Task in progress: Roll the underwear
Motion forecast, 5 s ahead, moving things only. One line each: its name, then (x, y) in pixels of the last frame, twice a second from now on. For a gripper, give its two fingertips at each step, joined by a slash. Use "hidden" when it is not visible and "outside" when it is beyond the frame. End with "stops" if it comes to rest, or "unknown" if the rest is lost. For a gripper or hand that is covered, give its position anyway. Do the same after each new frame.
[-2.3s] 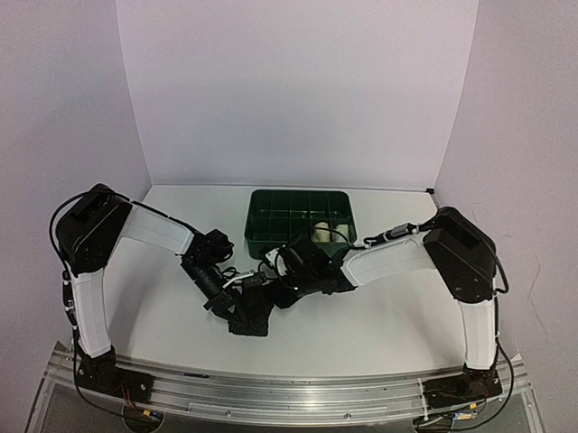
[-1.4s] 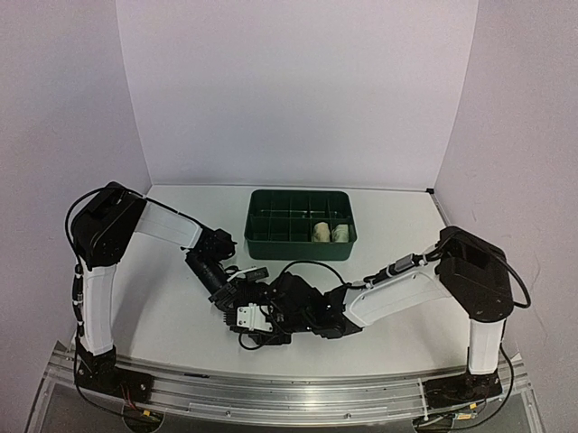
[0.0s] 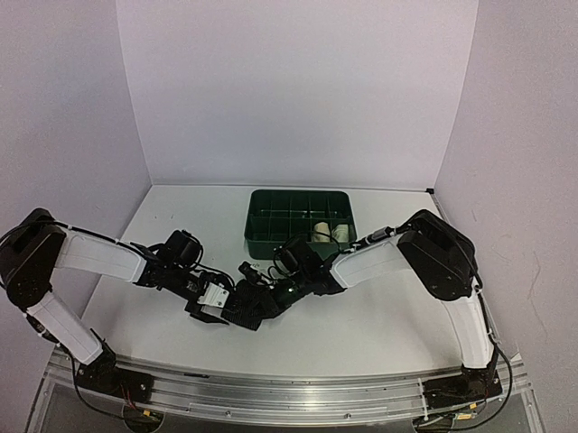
black striped underwear: (246, 307) (249, 307) (247, 305) (244, 302) (242, 313) (240, 323) (231, 320) (233, 318) (234, 312) (229, 309) (223, 308)
robot's left gripper: (238, 296)/(227, 322) (237, 312)/(236, 314) (242, 309)/(241, 312) (243, 306)/(242, 308) (242, 304)/(238, 313) (218, 298)/(211, 319) (228, 306)/(218, 331) (227, 316)/(225, 321) (232, 312)/(230, 317) (235, 309)/(233, 313) (233, 304)/(226, 319)
robot's right gripper: (246, 319)/(247, 319) (245, 319)/(249, 317) (262, 320)/(272, 298) (245, 327)/(248, 299) (248, 311)/(248, 310) (239, 330)/(240, 329) (231, 322)/(232, 322) (230, 321)/(236, 316) (250, 319)/(257, 298) (234, 325)/(237, 300) (237, 311)/(237, 310)

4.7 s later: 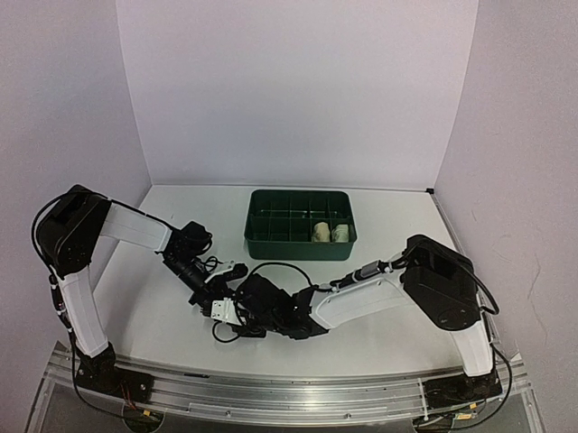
black striped underwear: (226, 309) (228, 309) (247, 315) (245, 316) (242, 316) (241, 315) (241, 313) (240, 312) (238, 312) (238, 312) (254, 293)
robot's left gripper: (234, 309)/(233, 313) (226, 298)/(216, 316) (222, 292)/(210, 319) (241, 302)/(229, 328) (241, 308)/(236, 319) (242, 308)/(238, 318) (238, 303)/(234, 313) (239, 303)/(235, 314) (241, 306)/(236, 317) (241, 306)/(237, 317) (237, 275)/(228, 308)
robot's right gripper: (234, 318)/(235, 301) (247, 315)/(247, 314) (252, 319)/(253, 318) (244, 314)/(244, 313) (240, 316)/(250, 307) (244, 336)/(254, 305) (237, 323)/(250, 292) (241, 329)/(256, 300) (243, 322)/(258, 298) (246, 320)/(251, 312) (267, 316)/(273, 309)

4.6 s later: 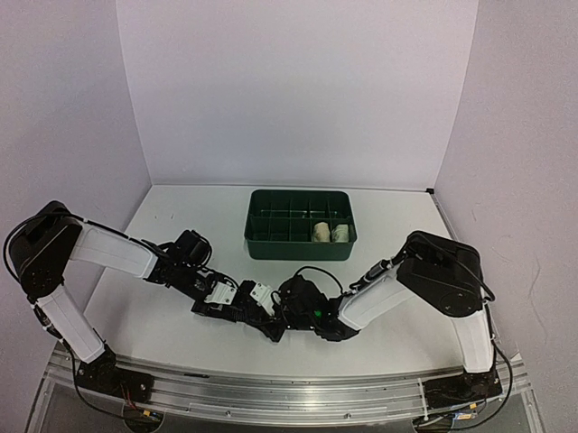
black striped underwear: (238, 312) (260, 286) (283, 260) (304, 235) (304, 236) (307, 236) (309, 234) (309, 233) stops
robot's left gripper: (242, 303)/(235, 321) (232, 259)/(227, 293) (217, 237)/(225, 267) (215, 242)/(223, 271) (214, 241)/(224, 270) (213, 244)/(223, 274) stops
robot's right gripper: (247, 320)/(251, 312) (277, 306)/(283, 300) (297, 212)/(306, 210) (305, 229)/(313, 226) (301, 232)/(308, 231) (306, 232)/(313, 232) (314, 217)/(321, 217) (315, 228)/(323, 227) (308, 228)/(315, 228) (302, 234)/(316, 233) (294, 227)/(322, 224)

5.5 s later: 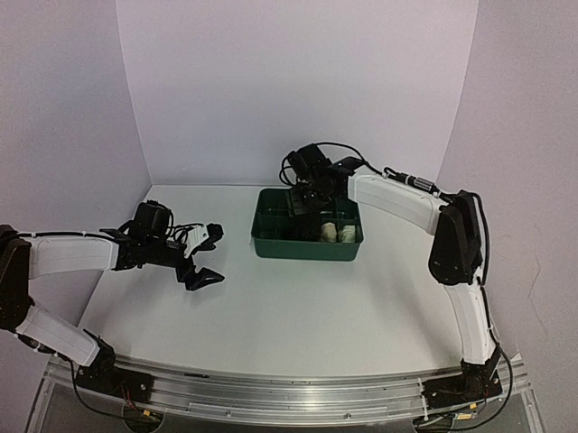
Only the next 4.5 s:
robot's left gripper: (213, 248)/(222, 278) (213, 249)/(222, 279) (213, 249)/(221, 280) (212, 254)/(220, 285) (212, 256)/(220, 287) (212, 256)/(220, 286) (212, 256)/(220, 286) (211, 255)/(220, 285) (167, 224)/(191, 235) (125, 258)/(156, 255)
robot's right gripper: (293, 208)/(318, 203) (298, 222)/(311, 217) (309, 232)/(310, 232) (306, 233)/(312, 232) (295, 200)/(307, 198) (308, 211)/(309, 211) (307, 232)/(307, 232) (304, 215)/(310, 213) (404, 189)/(435, 189) (428, 270)/(457, 270)

